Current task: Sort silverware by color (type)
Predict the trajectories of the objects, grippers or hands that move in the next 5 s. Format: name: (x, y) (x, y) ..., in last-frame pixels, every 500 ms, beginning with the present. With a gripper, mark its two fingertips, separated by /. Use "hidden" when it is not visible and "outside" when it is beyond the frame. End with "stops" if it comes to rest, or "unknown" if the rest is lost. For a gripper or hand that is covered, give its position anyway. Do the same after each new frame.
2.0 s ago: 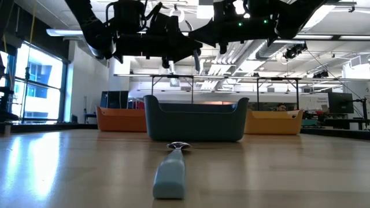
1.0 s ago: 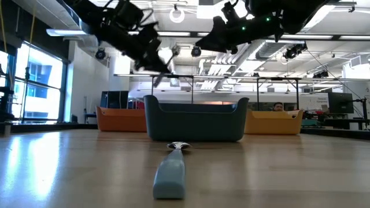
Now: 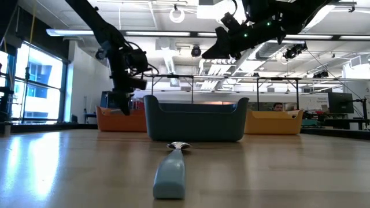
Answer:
robot's left gripper: (128, 114)/(128, 115) (131, 109)/(131, 110) (138, 90)/(139, 91) (139, 75)/(139, 75) (140, 73)/(141, 73) (140, 74)/(141, 74) (140, 74)/(141, 74) (139, 75)/(140, 75) stops
robot's right gripper: (203, 57)/(203, 57) (204, 61)/(204, 61) (204, 63)/(207, 65) (195, 91)/(198, 92) (184, 107)/(190, 109) (192, 123)/(202, 125) (187, 120)/(197, 124) (187, 128)/(197, 130) (198, 126)/(205, 127) (187, 123)/(196, 125) (192, 130)/(197, 131)

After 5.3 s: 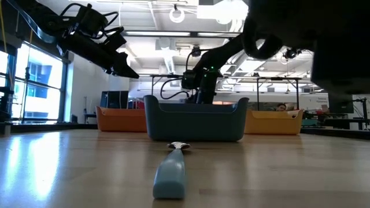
orange-handled spoon: hidden hidden (201, 92) (200, 107) hidden hidden hidden hidden hidden hidden hidden
robot's left gripper: (138, 77)/(139, 77) (138, 77)/(139, 77) (138, 77)/(138, 77) (138, 76)/(139, 76) (138, 76)/(139, 76) (139, 76)/(139, 76) (144, 72)/(144, 72) (140, 66)/(140, 66) (98, 60)/(98, 60) (24, 59)/(25, 59) outside
robot's right gripper: (199, 131)/(200, 131) (195, 97)/(195, 97) (190, 90)/(190, 90) (190, 107)/(190, 107) (187, 95)/(187, 99) (205, 66)/(205, 66) (228, 65)/(228, 65) (233, 67)/(233, 67) (235, 66)/(235, 66) (235, 68)/(235, 68) (238, 79)/(238, 79)

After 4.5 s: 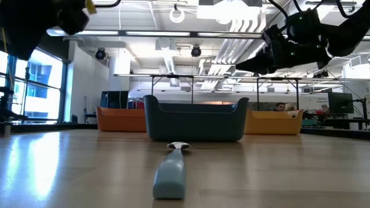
thin metal spoon: hidden hidden hidden hidden (68, 88) (102, 89) (145, 90) (188, 91) (194, 102) hidden hidden
robot's left gripper: (24, 59)/(25, 59) outside outside outside (49, 102)/(49, 102) (141, 69)/(141, 69) (192, 77)/(192, 77) (197, 91)/(197, 91) (200, 103)/(200, 103) (199, 101)/(200, 99) (183, 66)/(186, 63)
robot's right gripper: (235, 68)/(235, 68) (238, 79)/(238, 79) (239, 80)/(239, 80) (238, 79)/(238, 79) (238, 78)/(238, 78) (238, 79)/(238, 79) (239, 80)/(239, 80) (240, 82)/(240, 82) (240, 84)/(240, 84) (240, 84)/(240, 84) (237, 76)/(237, 76)

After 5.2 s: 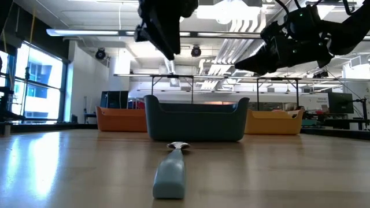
blue-handled spoon: (172, 171) (172, 171) (172, 171) (136, 162) (77, 148) (85, 127) (109, 105) (134, 82) (131, 97) (128, 112) hidden
robot's left gripper: (171, 61)/(175, 56) (154, 66)/(170, 59) (152, 134)/(186, 126) (151, 155)/(178, 152) (131, 151)/(132, 151) (111, 80)/(111, 80) (131, 71)/(131, 71) (141, 82)/(141, 82) (134, 109)/(134, 109) (132, 112)/(132, 113) (141, 104)/(141, 105)
robot's right gripper: (234, 67)/(234, 67) (234, 61)/(234, 61) (234, 64)/(234, 64) (235, 65)/(235, 65) (235, 66)/(235, 66) (235, 67)/(235, 67) (236, 76)/(236, 76) (236, 76)/(236, 76) (238, 83)/(238, 83) stops

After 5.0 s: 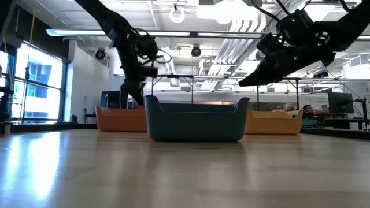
gray-handled utensil: hidden hidden hidden hidden hidden hidden (342, 128) (288, 94) (277, 108) (274, 116) hidden
robot's left gripper: (141, 104)/(141, 105) (155, 79)/(155, 79) (147, 66)/(147, 66) (139, 69)/(139, 69) (138, 72)/(138, 72) (138, 73)/(138, 73) (138, 72)/(138, 72) (138, 72)/(138, 72) (136, 78)/(136, 78) (136, 79)/(136, 79) (137, 75)/(137, 75)
robot's right gripper: (239, 85)/(239, 85) (260, 100)/(260, 100) (314, 82)/(314, 82) outside outside outside (338, 134)/(339, 134) (265, 89)/(265, 89) (259, 109)/(259, 109) (261, 121)/(261, 121) (254, 103)/(254, 102)

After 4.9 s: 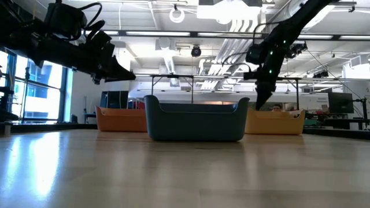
robot's left gripper: (136, 78)/(136, 78) (141, 67)/(141, 67) (136, 55)/(136, 55) (128, 52)/(128, 52) (116, 45)/(116, 45) (106, 41)/(106, 41) (102, 53)/(102, 53) (102, 55)/(102, 55) stops
robot's right gripper: (257, 110)/(257, 109) (233, 90)/(233, 90) (242, 68)/(242, 68) (262, 62)/(262, 62) (273, 59)/(273, 59) (276, 56)/(276, 56) (280, 57)/(280, 57) (281, 63)/(281, 63) stops

